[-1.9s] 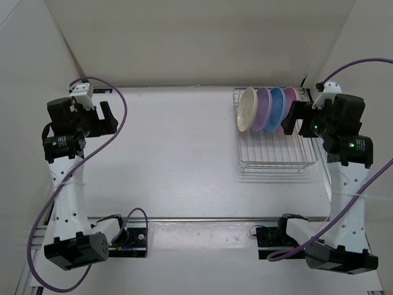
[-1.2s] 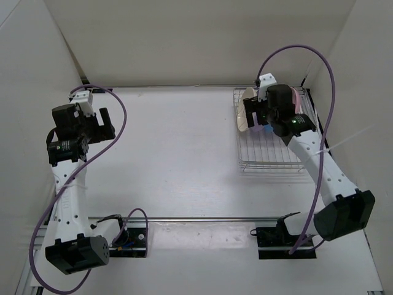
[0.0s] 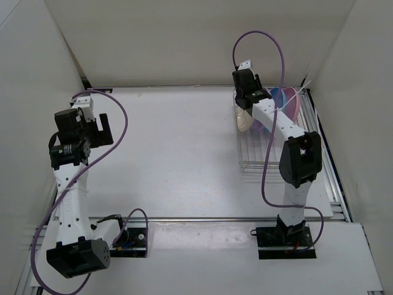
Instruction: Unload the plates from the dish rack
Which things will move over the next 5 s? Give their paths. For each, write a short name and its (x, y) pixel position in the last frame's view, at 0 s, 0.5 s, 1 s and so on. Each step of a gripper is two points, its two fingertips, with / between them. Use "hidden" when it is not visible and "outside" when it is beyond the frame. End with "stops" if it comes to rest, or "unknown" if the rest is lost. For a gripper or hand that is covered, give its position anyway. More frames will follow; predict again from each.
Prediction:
cream plate: (247, 109) (247, 109) (247, 109) (249, 105) (251, 89) (241, 102) (226, 122) (225, 121) (225, 119) (223, 119) (217, 118)
robot's left gripper: (87, 137)/(110, 134) (87, 137)/(110, 134) (87, 138)/(110, 135) (87, 138)/(110, 135) (89, 131)/(111, 128) (139, 110)/(153, 114) (188, 107)/(195, 112) (205, 113)/(212, 119) (204, 112)/(210, 116) (206, 109)/(206, 109) (196, 112)/(197, 112)
robot's right gripper: (256, 97)/(262, 94) (258, 99)/(258, 99) (259, 96)/(259, 96) (261, 90)/(261, 90) (277, 68)/(277, 68) (263, 77)/(263, 77) (239, 102)/(239, 102) (240, 101)/(240, 101) (241, 100)/(241, 100) (241, 100)/(241, 100) (238, 102)/(253, 95)

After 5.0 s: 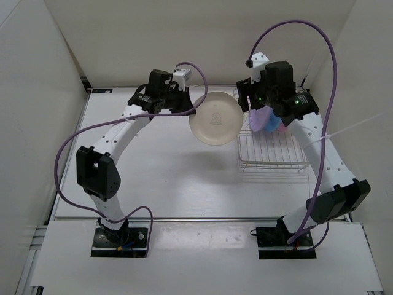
cream plate: (216, 118) (184, 125) (177, 130) (177, 133) stops
purple plate: (261, 109) (261, 109) (261, 109) (261, 109) (261, 109) (261, 109) (261, 109) (263, 105) (257, 107) (246, 114) (230, 128)
robot's left gripper: (195, 111)/(195, 111) (160, 121)/(160, 121) (159, 136)/(159, 135) (151, 137)/(165, 132) (124, 113)/(143, 113) (120, 124)/(139, 124) (119, 124)/(138, 124) (119, 125)/(138, 125) (120, 127)/(139, 126) (159, 115)/(170, 118) (200, 114)/(212, 123)
robot's right gripper: (239, 101)/(255, 95) (262, 92)/(282, 87) (266, 93)/(286, 88) (269, 93)/(287, 86) (265, 100)/(275, 93) (270, 100)/(275, 97) (274, 97)/(274, 97) (274, 93)/(274, 93) (290, 77)/(290, 77) (273, 87)/(273, 87) (247, 107)/(247, 107)

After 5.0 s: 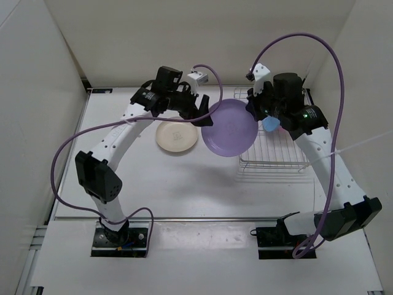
purple plate: (230, 128) (229, 128) (223, 129) (199, 128) (177, 124) (177, 124) (176, 127) (177, 130) stops
robot's left gripper: (200, 114)/(212, 123) (203, 118)/(208, 121) (203, 120)/(203, 120) (159, 111)/(159, 111) (159, 130)/(159, 130) (158, 127)/(158, 127) (158, 132)/(158, 132) (159, 133)/(161, 132) (156, 137)/(167, 134) (150, 136)/(165, 133) (122, 117)/(142, 117)
robot's right gripper: (247, 107)/(247, 107) (246, 107)/(246, 107) (239, 111)/(251, 103) (248, 105)/(264, 100) (251, 102)/(268, 97) (251, 101)/(268, 96) (254, 100)/(271, 94) (254, 101)/(271, 96) (254, 102)/(271, 96) (258, 103)/(274, 96) (267, 98)/(281, 91)

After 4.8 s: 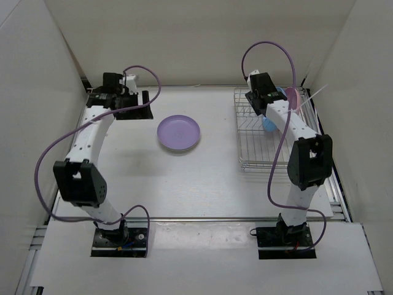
blue plate: (274, 109) (274, 109) (274, 109) (274, 109) (273, 109) (261, 105) (248, 99) (225, 115) (219, 119) (216, 119) (198, 122)
robot's left gripper: (133, 118)/(152, 117) (123, 128)/(143, 127) (123, 126)/(142, 126) (120, 125)/(140, 124) (117, 125)/(137, 124) (118, 126)/(137, 124) (137, 120)/(153, 120) (180, 103)/(193, 110) (190, 109)/(199, 112) (194, 109)/(194, 109) (172, 115)/(172, 115)
robot's right gripper: (264, 108)/(277, 101) (271, 92)/(284, 85) (280, 95)/(285, 92) (285, 94)/(285, 93) (285, 93)/(285, 93) (287, 77)/(287, 77) (278, 66)/(278, 66) (242, 98)/(242, 98) (238, 99)/(238, 99) (235, 100)/(235, 100) (239, 98)/(251, 93)

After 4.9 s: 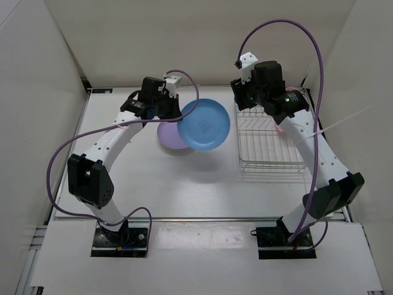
blue plate: (204, 124) (176, 115) (178, 122) (178, 126) (179, 130) stops
robot's left gripper: (181, 117)/(181, 117) (155, 116)/(155, 116) (159, 125)/(159, 125) (159, 128)/(159, 128) (157, 131)/(162, 129) (151, 130)/(166, 126) (127, 112)/(147, 112) (123, 129)/(142, 129) (121, 129)/(140, 128) (119, 129)/(137, 128) (118, 130)/(136, 128)
robot's right gripper: (236, 100)/(247, 94) (244, 97)/(257, 92) (246, 95)/(259, 91) (247, 94)/(260, 90) (247, 94)/(259, 89) (257, 92)/(271, 87) (281, 94)/(290, 88) (293, 86)/(303, 80) (293, 92)/(303, 86) (298, 94)/(301, 93) (300, 96)/(300, 96)

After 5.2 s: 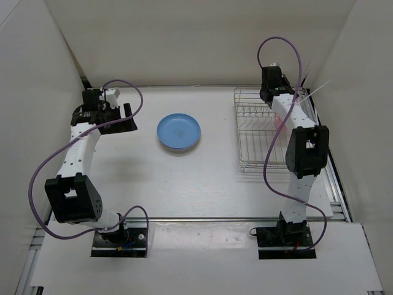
pink plate: (286, 109) (292, 90) (269, 90) (238, 116) (224, 126) (221, 128) (201, 123) (177, 118) (179, 126) (176, 126) (176, 125)
robot's left gripper: (118, 130)/(136, 128) (118, 130)/(136, 128) (137, 116)/(153, 116) (191, 117)/(203, 125) (198, 115)/(205, 119) (203, 116)/(204, 116) (171, 114)/(171, 114) (161, 124)/(162, 124) (161, 129)/(161, 129) (158, 131)/(159, 131) (158, 129)/(158, 128)
robot's right gripper: (298, 96)/(298, 96) (307, 82)/(307, 82) (295, 74)/(295, 74) (245, 111)/(245, 111) (242, 110)/(242, 110) (241, 109)/(241, 109) (245, 109)/(254, 105) (250, 105)/(260, 101) stops

